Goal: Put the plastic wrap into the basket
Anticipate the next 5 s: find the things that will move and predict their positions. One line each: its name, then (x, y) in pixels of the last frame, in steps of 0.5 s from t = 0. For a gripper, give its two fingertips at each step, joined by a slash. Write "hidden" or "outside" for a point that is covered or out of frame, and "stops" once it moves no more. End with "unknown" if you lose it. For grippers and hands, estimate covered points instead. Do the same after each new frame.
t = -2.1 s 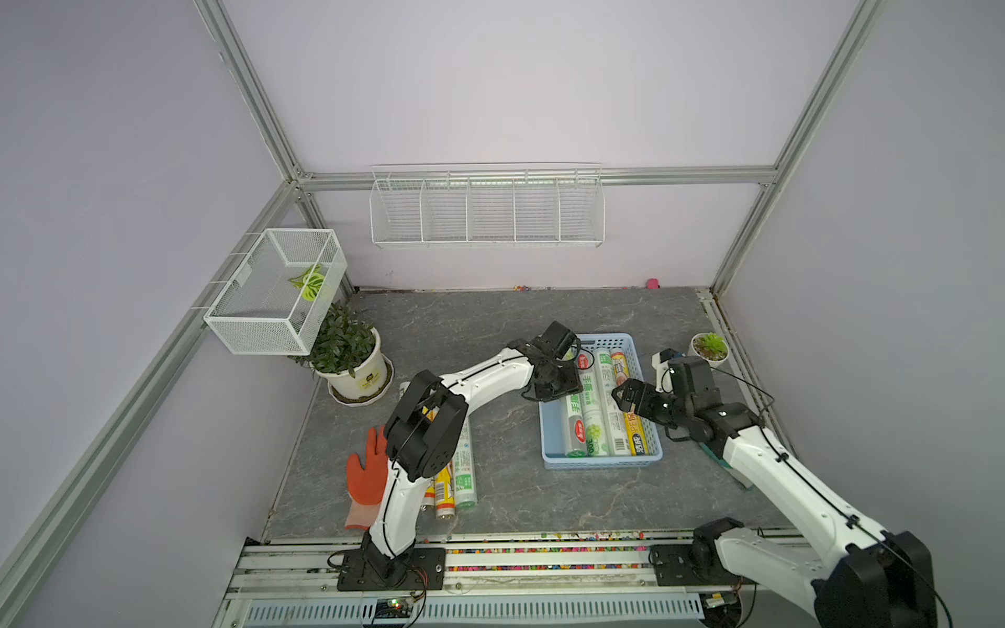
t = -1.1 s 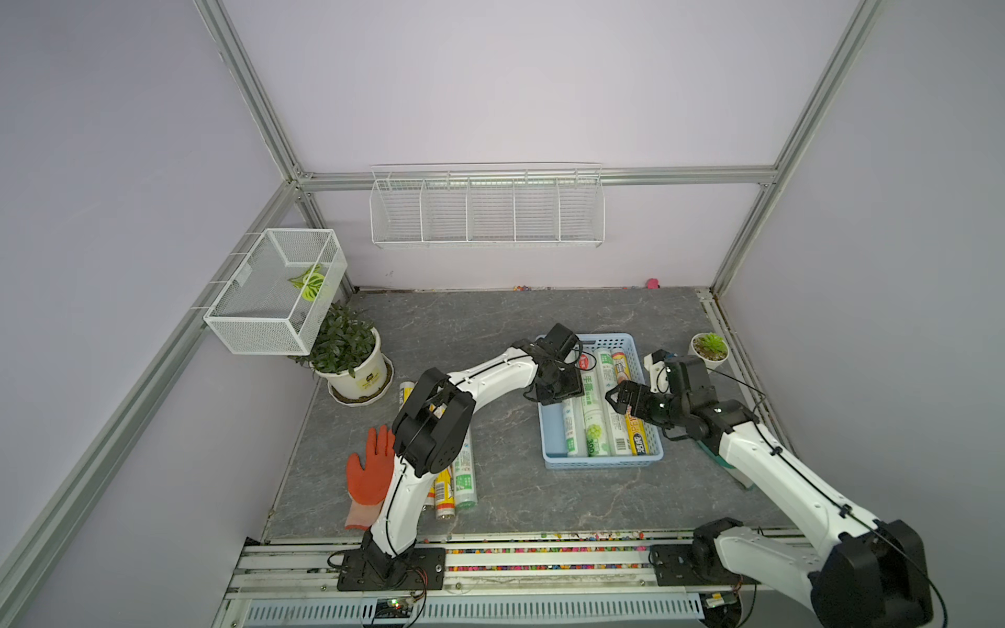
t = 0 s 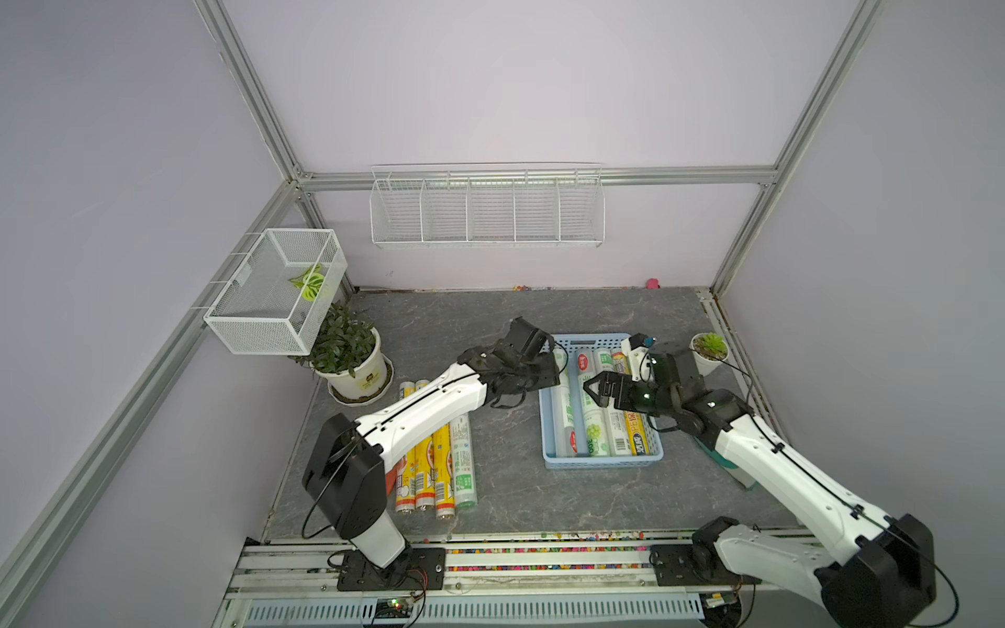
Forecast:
white and green plastic wrap roll: (462, 444) (462, 444) (462, 444) (462, 444) (467, 444) (465, 444) (468, 444) (476, 446) (495, 410) (542, 383) (569, 392)
robot's left gripper: (533, 377)/(557, 371) (457, 410)/(477, 400) (450, 425)/(469, 416) (450, 431)/(469, 423) (454, 433)/(474, 425) (453, 439)/(476, 430) (456, 436)/(476, 428) (465, 439)/(484, 433) (488, 401)/(506, 394) (543, 367)/(561, 362) (563, 380)/(581, 375)
robot's right gripper: (584, 386)/(615, 391) (538, 396)/(572, 391) (511, 412)/(546, 401) (509, 414)/(544, 403) (505, 416)/(540, 405) (502, 418)/(536, 407) (503, 416)/(538, 405) (515, 409)/(551, 399) (556, 390)/(595, 388) (608, 380)/(644, 391) (620, 390)/(655, 403)

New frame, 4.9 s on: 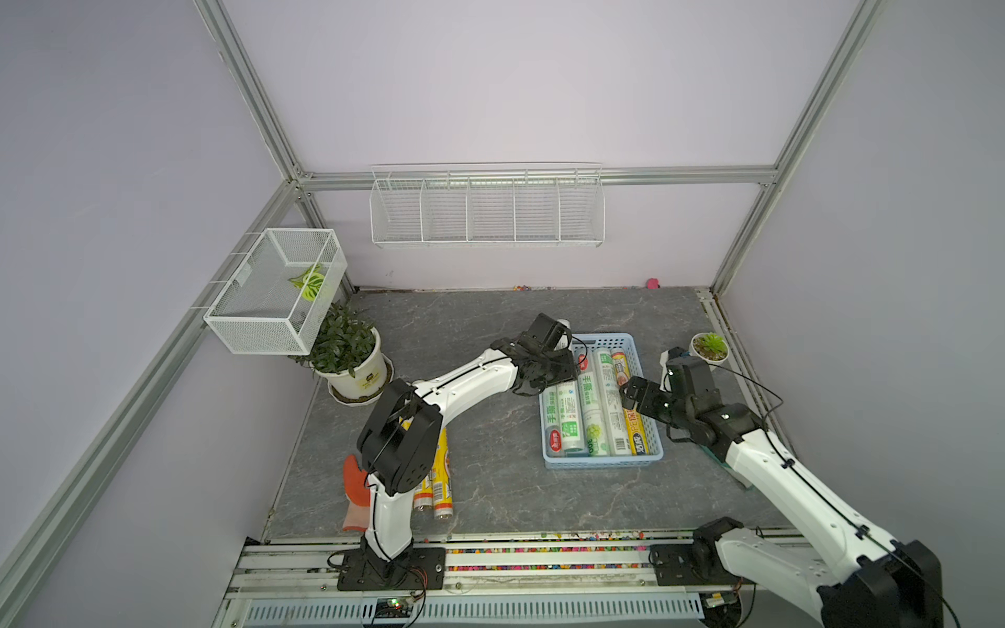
robot's left gripper: (561, 377)/(579, 372) (566, 385)/(584, 380) (565, 393)/(583, 389) (566, 393)/(584, 389) (566, 396)/(586, 393) (559, 385)/(583, 380) (522, 381)/(549, 375) (448, 404)/(473, 392) (415, 428)/(435, 413) (419, 433)/(434, 419) (430, 437)/(445, 424)
robot's right gripper: (621, 389)/(656, 402) (616, 393)/(651, 405) (608, 399)/(641, 409) (605, 399)/(638, 409) (605, 398)/(638, 409) (604, 397)/(636, 407) (584, 389)/(613, 395) (532, 398)/(564, 392) (482, 413)/(515, 397) (482, 422)/(516, 405) (482, 423)/(516, 406)

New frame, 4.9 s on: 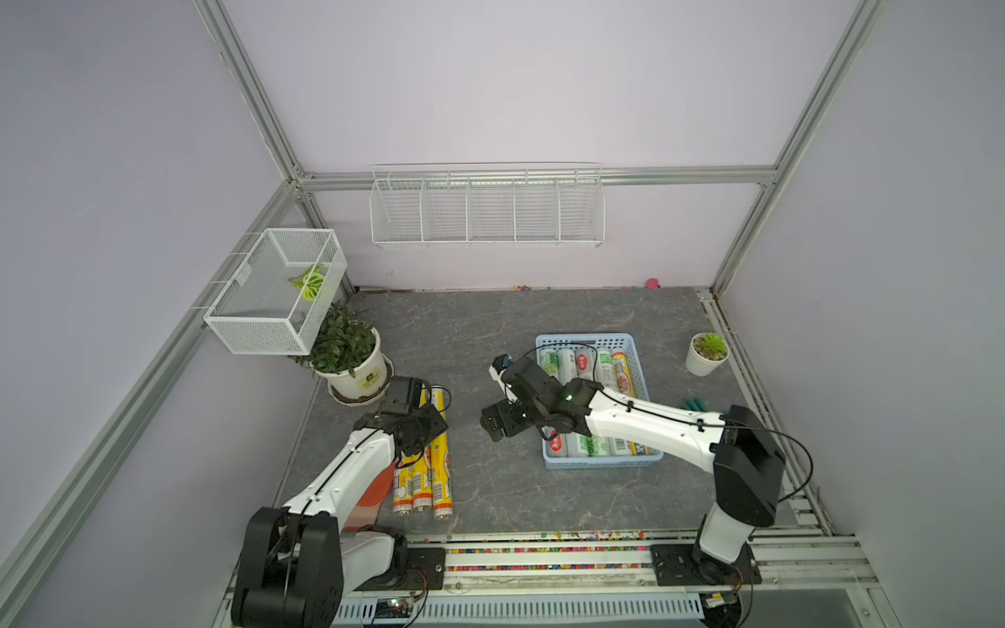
yellow plastic wrap roll: (440, 449) (446, 449) (449, 449) (451, 449) (461, 440) (509, 396) (571, 377) (601, 385) (605, 394) stops
robot's left gripper: (428, 436)/(443, 423) (433, 439)/(452, 424) (439, 442)/(462, 431) (441, 442)/(460, 435) (451, 436)/(466, 430) (491, 384)/(504, 378) (578, 357)/(592, 352) (599, 374)/(613, 369) (600, 382)/(614, 377) stops
robot's right gripper: (482, 422)/(516, 406) (482, 423)/(516, 406) (495, 419)/(531, 404) (504, 415)/(540, 404) (514, 405)/(551, 395) (567, 379)/(606, 380) (634, 375)/(668, 392) (635, 393)/(668, 405) (627, 400)/(659, 410) stops

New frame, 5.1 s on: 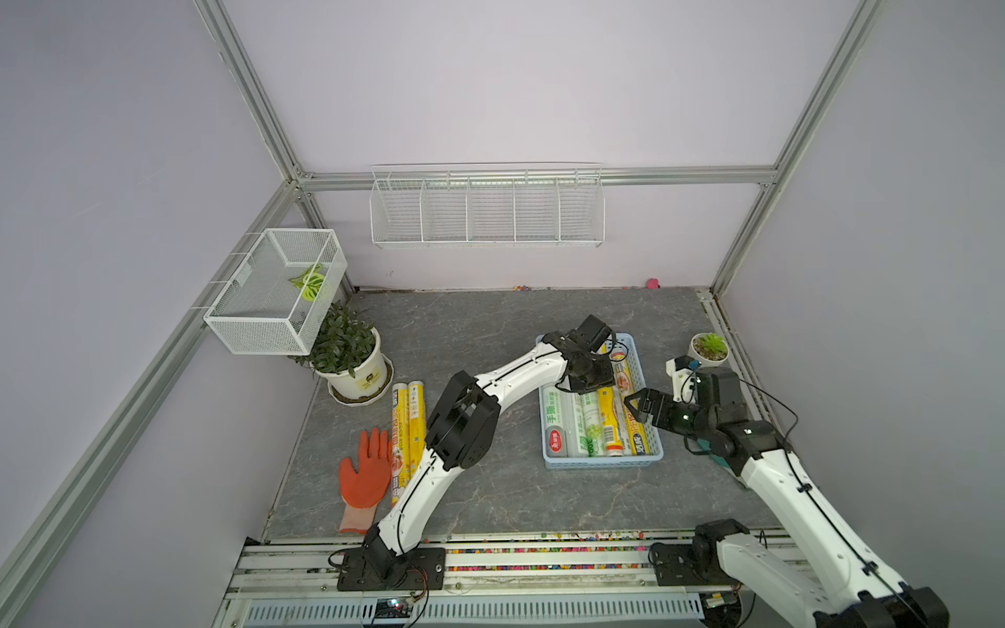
yellow plastic wrap roll: (418, 443) (418, 443) (418, 443) (418, 443) (418, 443) (418, 443) (427, 441) (437, 438) (439, 438) (446, 433) (467, 415)
robot's left gripper: (599, 389)/(616, 384) (585, 385)/(609, 378) (541, 383)/(572, 375) (448, 399)/(479, 383) (399, 429)/(425, 404) (408, 438)/(431, 416) (416, 438)/(438, 418) (427, 437)/(451, 422) (431, 437)/(453, 427) (435, 434)/(450, 428) (454, 407)/(468, 399)
robot's right gripper: (625, 401)/(656, 410) (623, 399)/(653, 410) (585, 396)/(615, 399) (523, 396)/(557, 388) (489, 407)/(523, 395) (482, 414)/(516, 401) (481, 416)/(515, 403) (483, 415)/(517, 402) (495, 414)/(530, 402) (501, 408)/(537, 397) (515, 398)/(553, 390)

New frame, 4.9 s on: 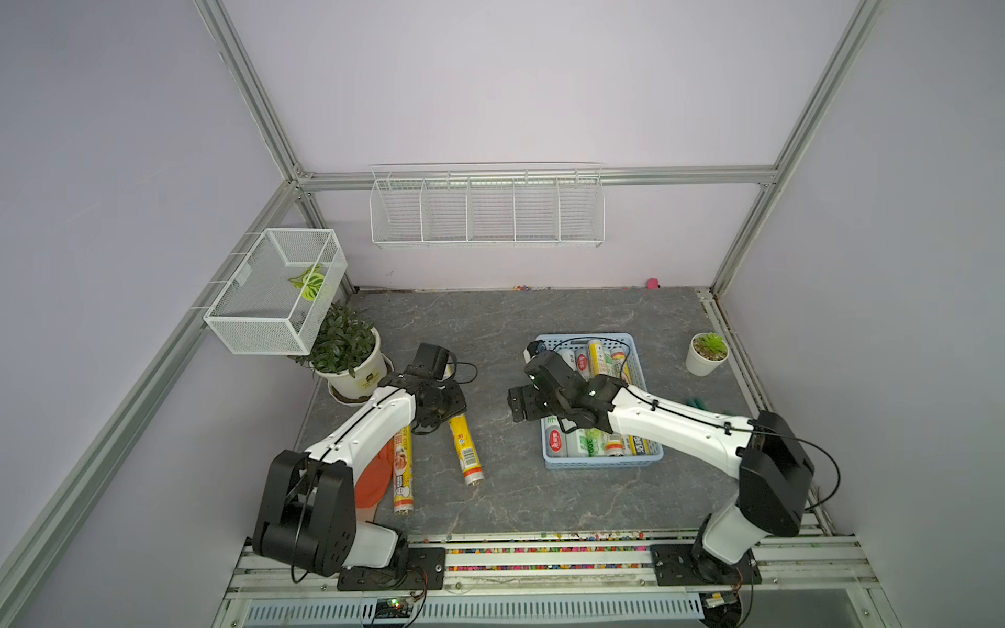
yellow plastic wrap roll: (458, 421) (503, 391) (553, 381) (576, 388) (583, 397) stops
robot's left gripper: (449, 414)/(464, 407) (492, 384)/(505, 377) (557, 367)/(571, 362) (569, 378)/(584, 373) (578, 388)/(592, 383) (580, 390)/(594, 385) (578, 393)/(593, 388) (574, 391)/(594, 385) (544, 384)/(571, 377) (472, 389)/(501, 377) (400, 419)/(427, 397)
robot's right gripper: (509, 400)/(546, 391) (550, 382)/(588, 380) (603, 374)/(638, 384) (612, 387)/(647, 396) (606, 395)/(641, 403) (600, 404)/(635, 411) (600, 404)/(635, 410) (599, 403)/(634, 410) (589, 397)/(621, 402) (539, 392)/(571, 387) (493, 401)/(526, 389)

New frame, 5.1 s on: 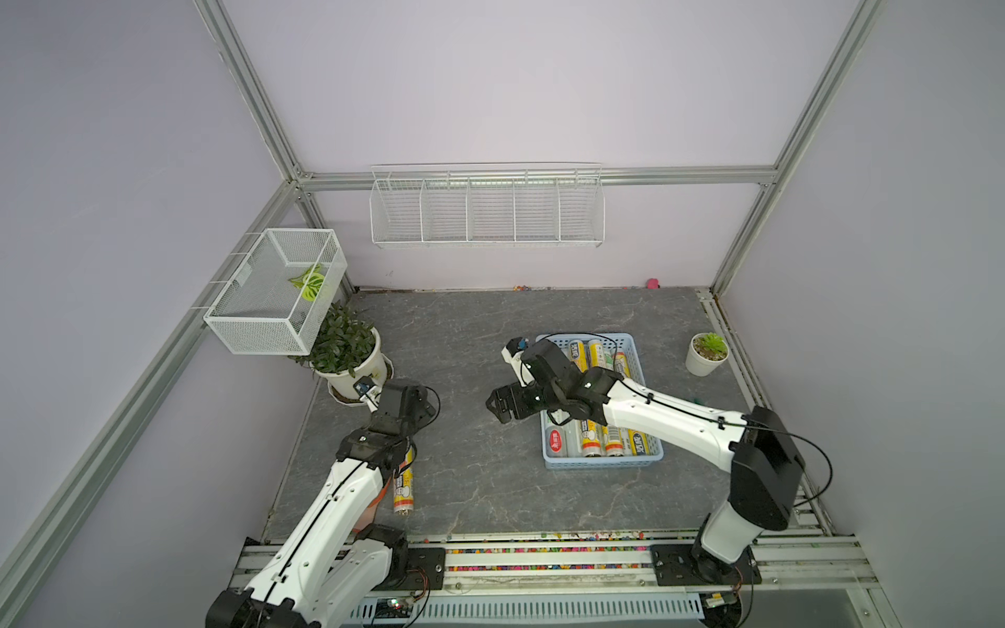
yellow plastic wrap roll: (402, 446) (402, 446) (413, 443) (427, 441) (437, 438) (440, 435) (460, 432) (497, 399) (549, 379) (556, 386) (564, 394)
robot's left gripper: (393, 425)/(419, 401) (390, 441)/(414, 414) (402, 447)/(425, 424) (416, 445)/(439, 430) (424, 437)/(444, 427) (430, 433)/(445, 426) (450, 427)/(466, 422) (489, 390)/(505, 386) (547, 368)/(562, 365) (556, 377)/(571, 373) (558, 388)/(573, 384)
robot's right gripper: (487, 405)/(521, 392) (477, 419)/(510, 405) (476, 420)/(509, 407) (480, 416)/(513, 403) (495, 416)/(529, 406) (493, 415)/(527, 405) (502, 405)/(538, 395) (560, 379)/(598, 378) (588, 386)/(623, 390) (589, 395)/(625, 398) (587, 398)/(622, 401)

